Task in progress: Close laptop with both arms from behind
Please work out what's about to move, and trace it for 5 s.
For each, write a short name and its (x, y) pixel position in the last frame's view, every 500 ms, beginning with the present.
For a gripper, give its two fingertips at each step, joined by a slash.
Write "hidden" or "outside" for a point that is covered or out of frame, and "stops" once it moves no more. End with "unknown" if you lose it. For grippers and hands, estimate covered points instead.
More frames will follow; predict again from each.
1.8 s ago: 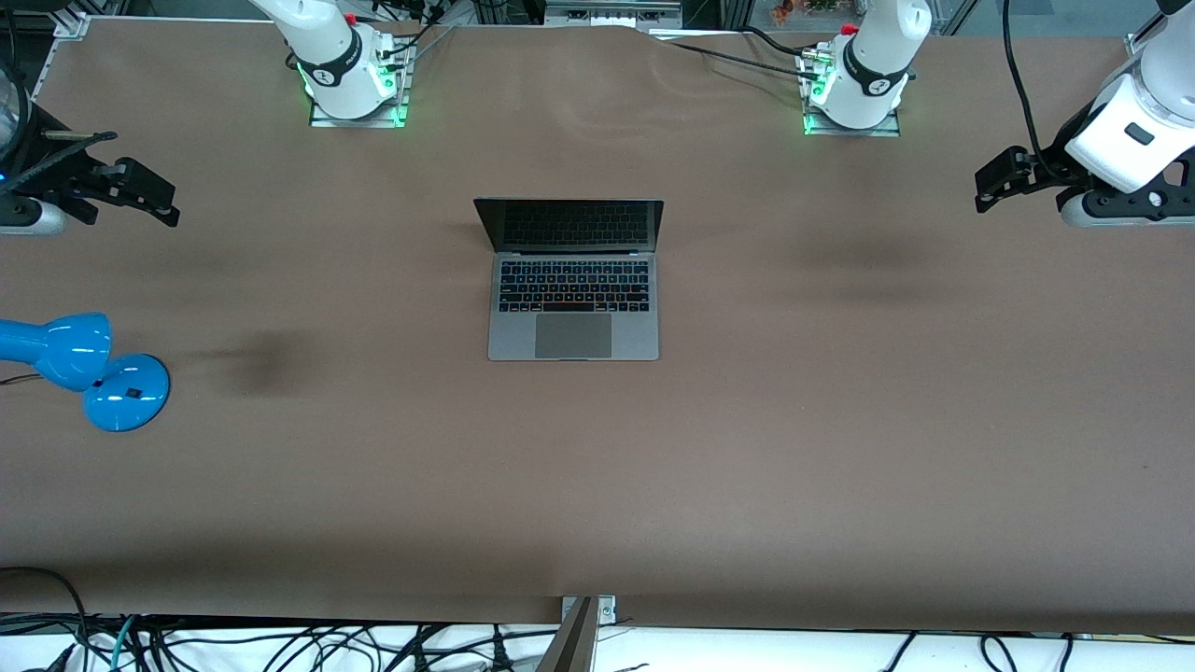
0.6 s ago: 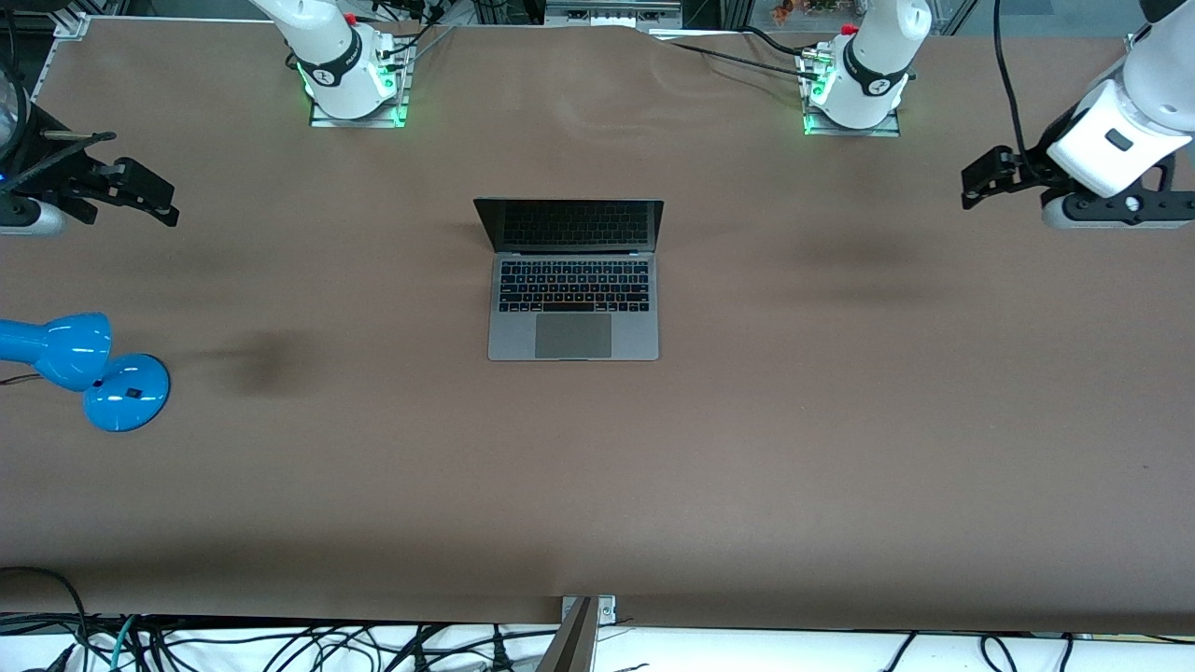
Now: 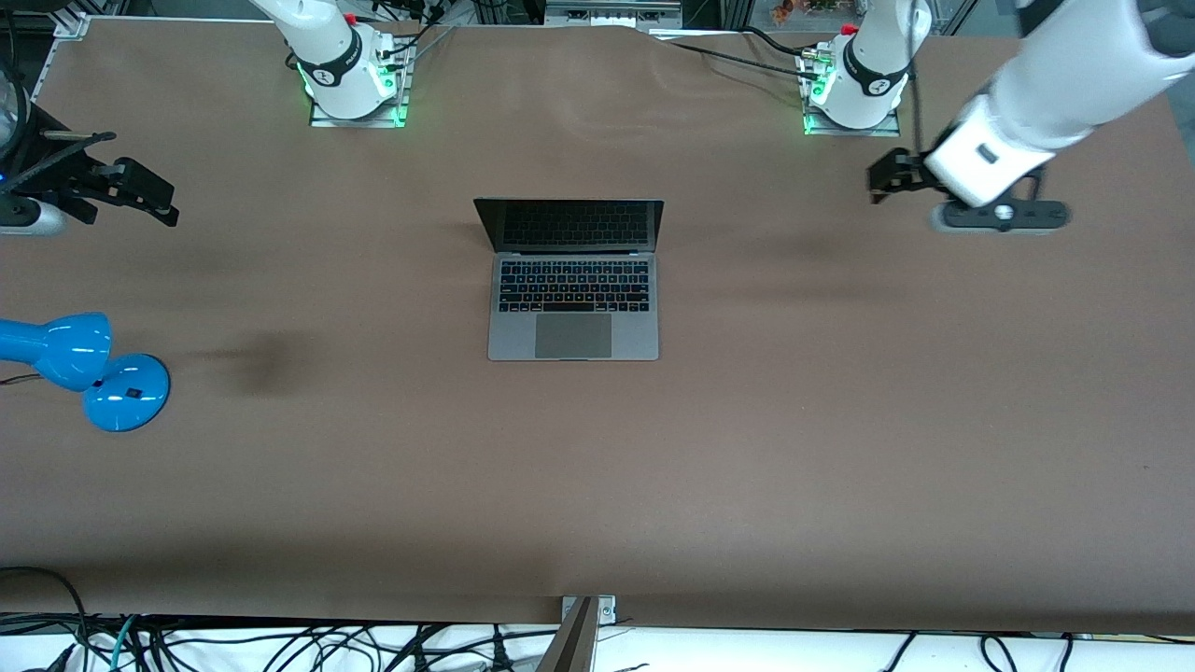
grey laptop: (571, 278) (571, 278) (571, 278) (571, 278) (571, 278) (571, 278) (571, 279) (572, 288) (573, 297) stops
robot's left gripper: (873, 197)/(942, 198) (786, 178)/(852, 176) (699, 152)/(760, 144) (651, 126)/(700, 113) (658, 108)/(664, 108) (648, 133)/(649, 133) (639, 158)/(640, 158) (633, 187)/(634, 187) (634, 213)/(634, 213) (636, 234)/(636, 234) (640, 258)/(641, 258)
robot's right gripper: (96, 217)/(171, 220) (96, 217)/(171, 220) (151, 205)/(222, 203) (286, 182)/(350, 170) (403, 161)/(443, 153) (467, 158)/(467, 157) (482, 177)/(482, 177) (494, 199)/(494, 199) (499, 224)/(500, 224) (497, 249)/(498, 249) (496, 272)/(497, 272)

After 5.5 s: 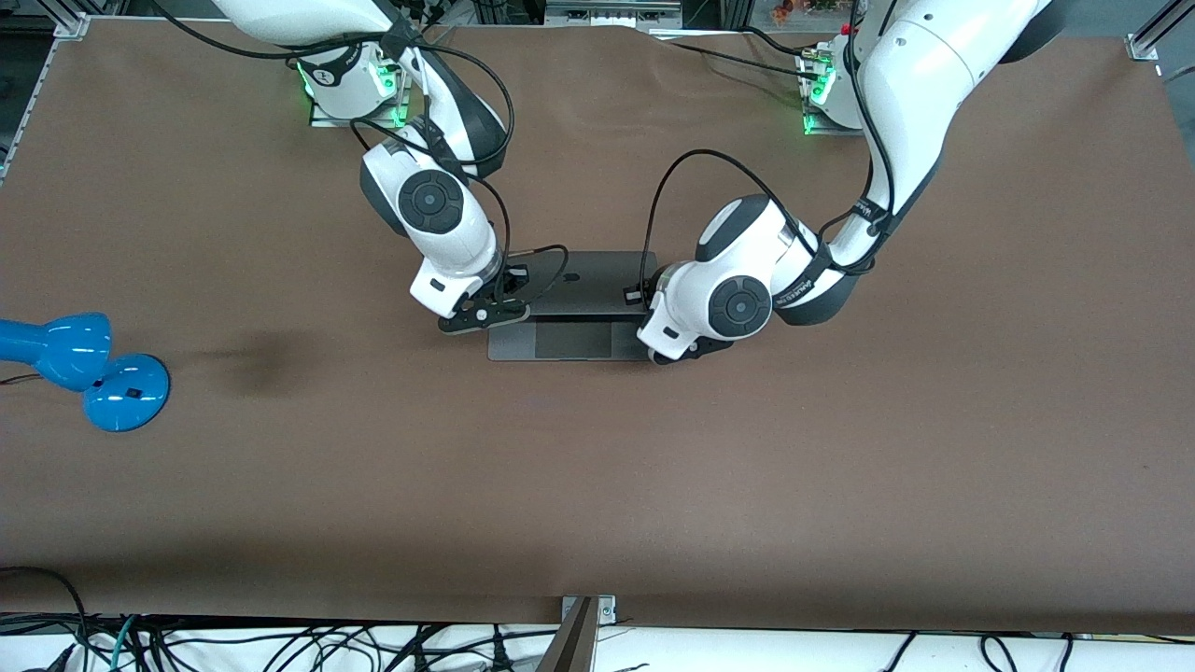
robot's left gripper: (647, 283)/(647, 283) (648, 306)/(648, 306) (648, 320)/(648, 320) (649, 327)/(649, 327) (648, 329)/(648, 329) (643, 337)/(667, 330) (682, 310)/(738, 301) (751, 264)/(813, 259) (872, 249)/(938, 250) (933, 233)/(1007, 236) (925, 230)/(1001, 234)
robot's right gripper: (496, 299)/(497, 299) (499, 320)/(500, 320) (500, 337)/(500, 337) (502, 345)/(502, 345) (498, 355)/(503, 354) (455, 352)/(499, 345) (382, 335)/(440, 335) (265, 347)/(328, 345) (145, 290)/(217, 294) (93, 198)/(170, 204) (109, 197)/(183, 204)

